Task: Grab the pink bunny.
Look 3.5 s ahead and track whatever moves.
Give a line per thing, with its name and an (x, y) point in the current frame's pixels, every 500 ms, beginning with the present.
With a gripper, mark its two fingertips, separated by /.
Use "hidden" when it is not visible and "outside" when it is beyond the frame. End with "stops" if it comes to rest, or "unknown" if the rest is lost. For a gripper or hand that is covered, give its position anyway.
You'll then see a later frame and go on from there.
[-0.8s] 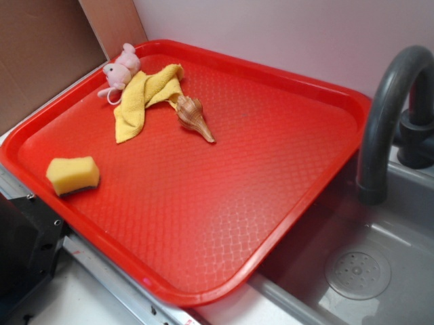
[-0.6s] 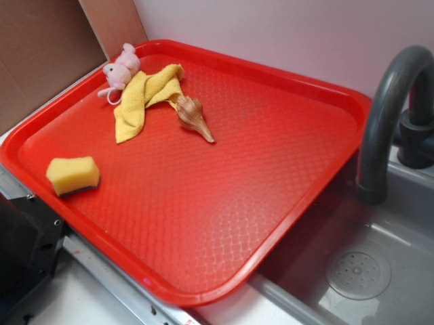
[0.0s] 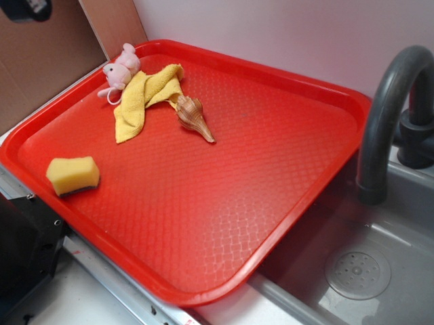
pink plush bunny: (120, 71) (120, 71) (120, 71) (120, 71) (122, 72) (108, 56) (82, 29) (61, 8)
robot's right gripper: outside/(24, 26) (27, 54)/(75, 41) (71, 64)/(112, 51) (96, 70)/(133, 55) (103, 79)/(138, 66) (110, 81)/(135, 72) (72, 53)/(98, 46) (59, 14)/(87, 8)

